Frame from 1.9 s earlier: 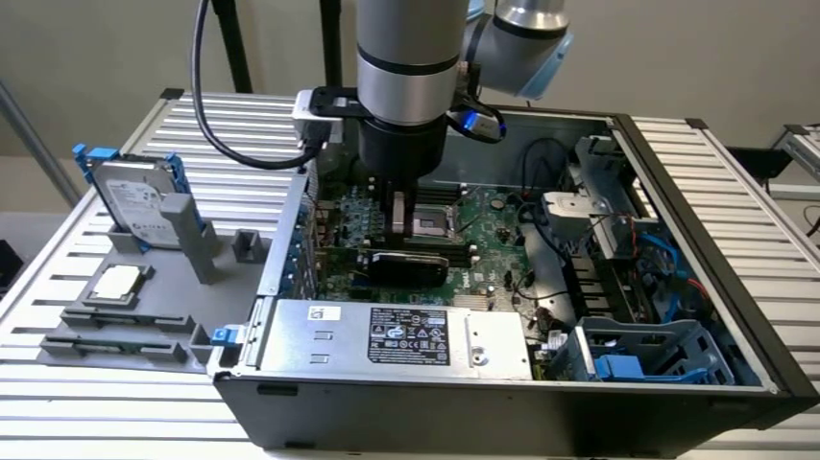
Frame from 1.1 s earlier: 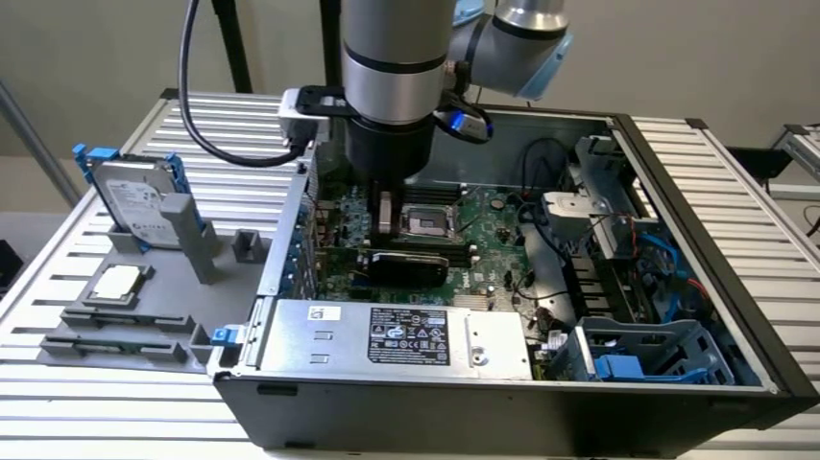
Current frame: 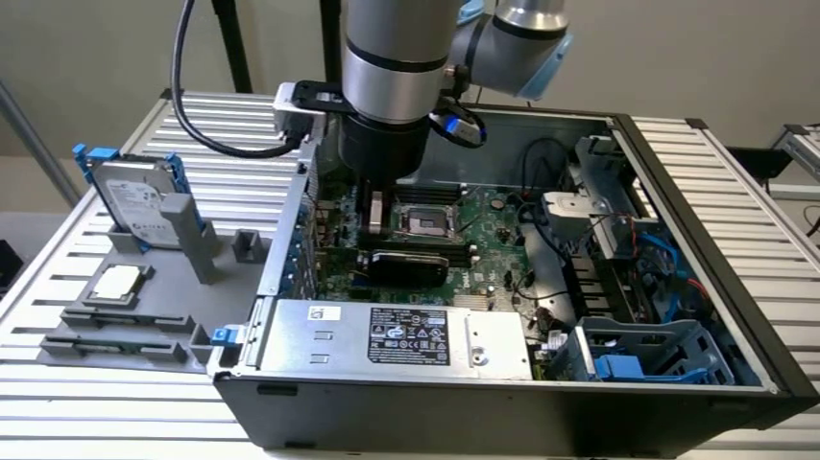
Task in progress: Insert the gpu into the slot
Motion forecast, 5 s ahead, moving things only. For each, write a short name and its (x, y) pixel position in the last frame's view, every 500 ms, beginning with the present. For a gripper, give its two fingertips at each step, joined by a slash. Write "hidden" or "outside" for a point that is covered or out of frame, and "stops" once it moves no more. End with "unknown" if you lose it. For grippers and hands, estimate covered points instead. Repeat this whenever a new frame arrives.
gripper: (366, 242)/(366, 243) (358, 244)/(358, 244) (349, 244)/(349, 245) (341, 243)/(341, 243) (337, 242)/(337, 242) (336, 241)/(336, 241) (332, 240)/(332, 240) (331, 238)/(331, 239) (330, 236)/(330, 237) (327, 234)/(327, 235) (324, 233)/(324, 233)

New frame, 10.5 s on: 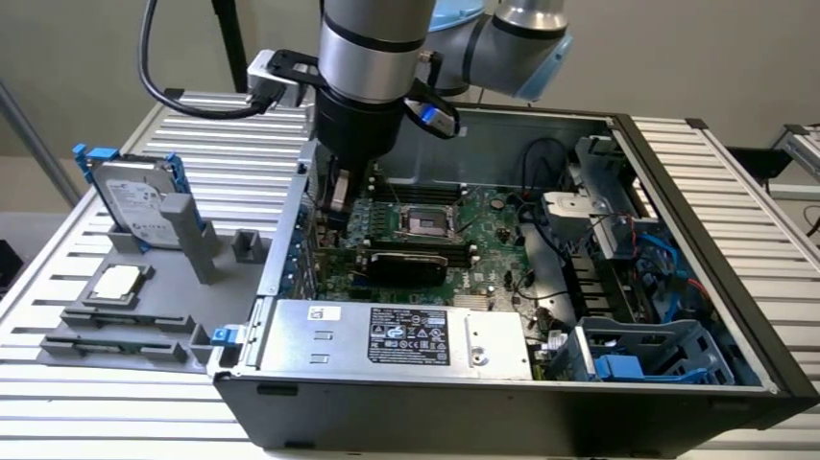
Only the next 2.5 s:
gripper: (338, 222)/(338, 223) (356, 224)/(356, 224) (376, 224)/(376, 225) (395, 225)/(395, 225) stops

